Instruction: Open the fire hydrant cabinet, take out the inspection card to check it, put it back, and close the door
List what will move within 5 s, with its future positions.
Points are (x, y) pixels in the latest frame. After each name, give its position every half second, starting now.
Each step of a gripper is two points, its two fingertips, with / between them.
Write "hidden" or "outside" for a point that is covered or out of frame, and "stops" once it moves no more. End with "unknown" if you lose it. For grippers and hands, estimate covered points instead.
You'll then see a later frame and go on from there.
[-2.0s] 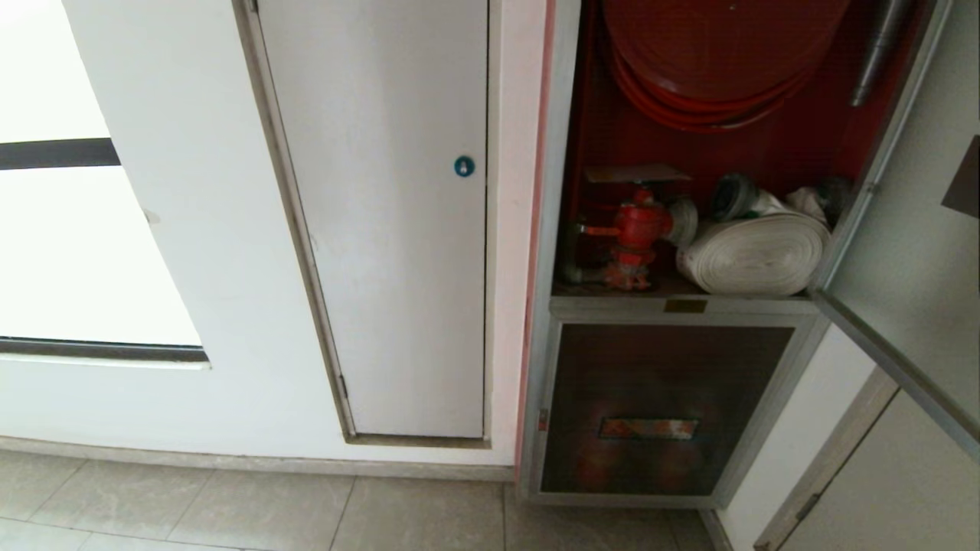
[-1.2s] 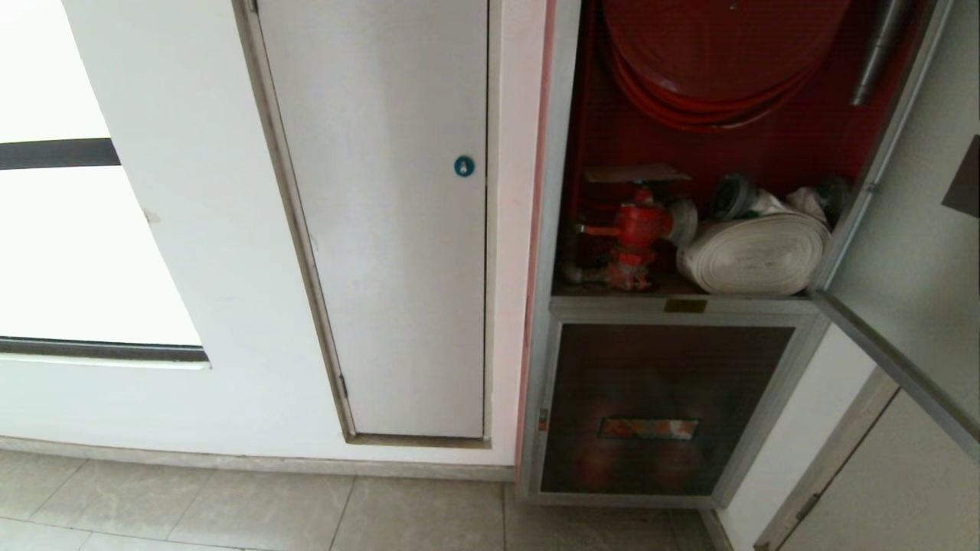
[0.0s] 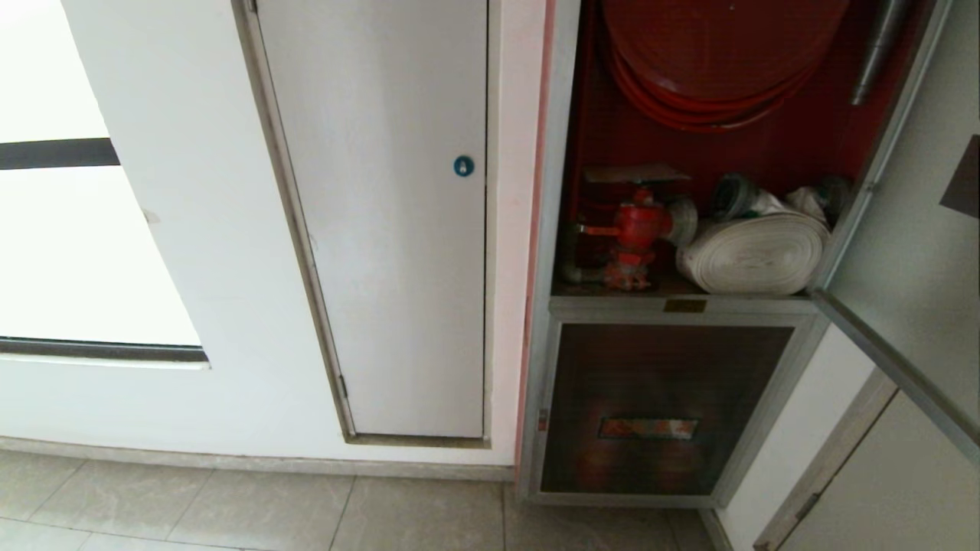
metal-framed translucent cabinet door with sticker: (923, 230) (919, 243) (912, 255) (874, 232) (818, 188) (784, 169) (766, 160) stops
robot's right gripper: outside outside outside outside (898, 200)/(899, 201) (779, 197)/(781, 198) (753, 209)/(754, 209) (853, 193)/(855, 193) outside outside outside

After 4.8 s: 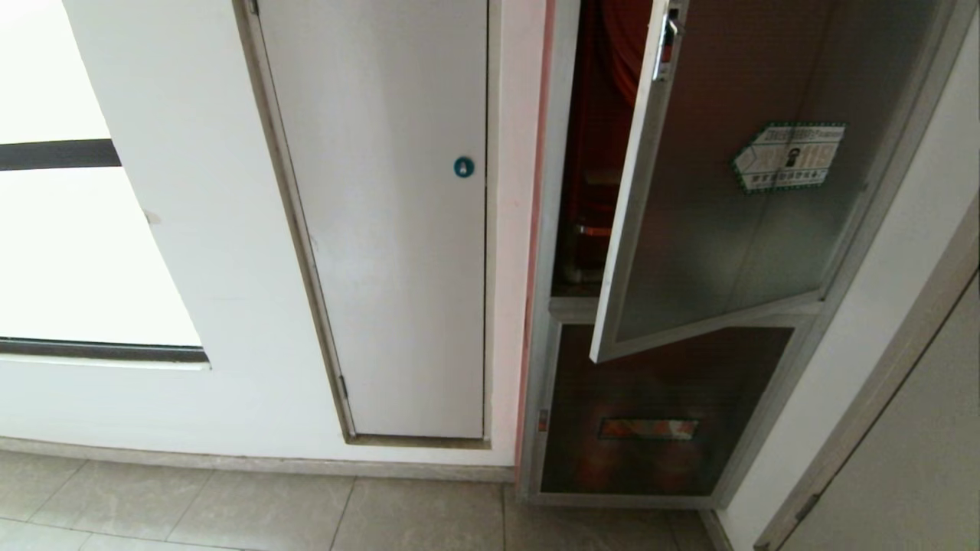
metal-framed translucent cabinet door with sticker: (763, 158) (763, 158) (763, 158) (763, 158) (763, 158) (776, 162) (814, 178) (849, 223) (884, 353) (924, 483) (934, 497)

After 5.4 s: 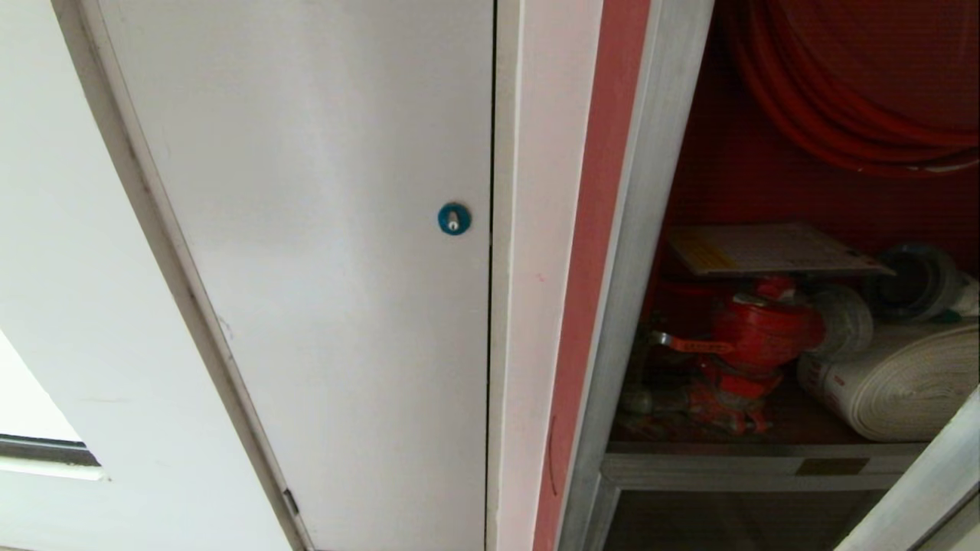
metal-framed translucent cabinet door with sticker: (934, 497) (934, 497) (934, 497) (932, 494) (917, 463) (869, 330) (846, 273) (830, 236) stops
robot's right gripper: outside outside outside outside outside (926, 255)/(926, 254) (792, 203)/(793, 202) (748, 204)/(749, 203) (739, 195)/(740, 194) (788, 124)/(789, 124) outside

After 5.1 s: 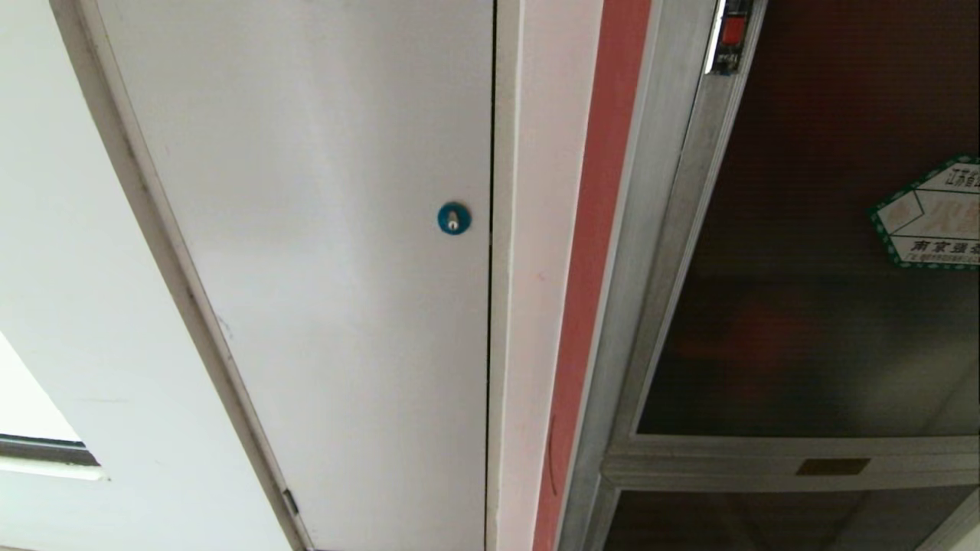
robot's right gripper: outside outside outside outside outside outside outside outside (767, 40)/(768, 41) (766, 48)/(767, 49) (806, 8)/(807, 8)

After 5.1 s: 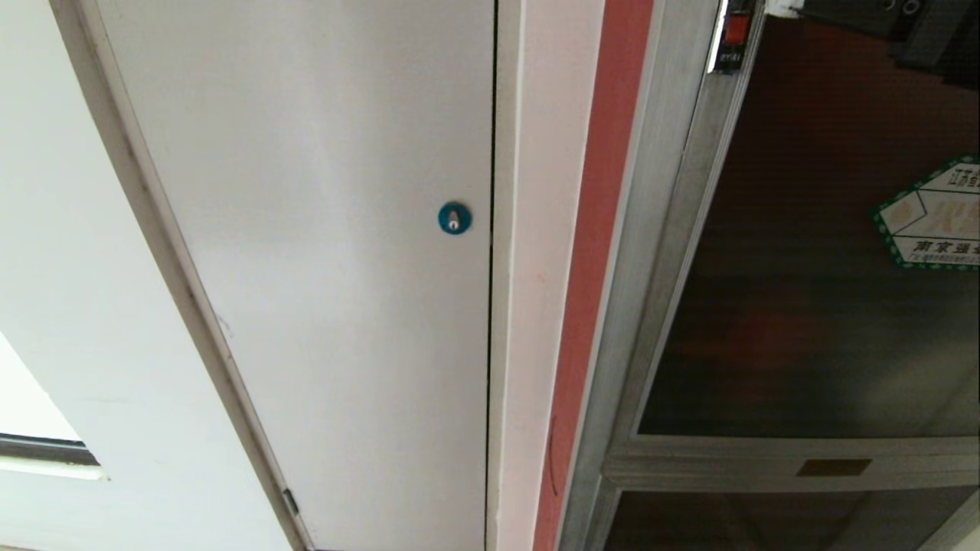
robot's right gripper: outside outside outside (773, 7)/(774, 7) (768, 18)/(770, 18) (765, 27)/(767, 27) (787, 1)/(788, 1) outside outside stops

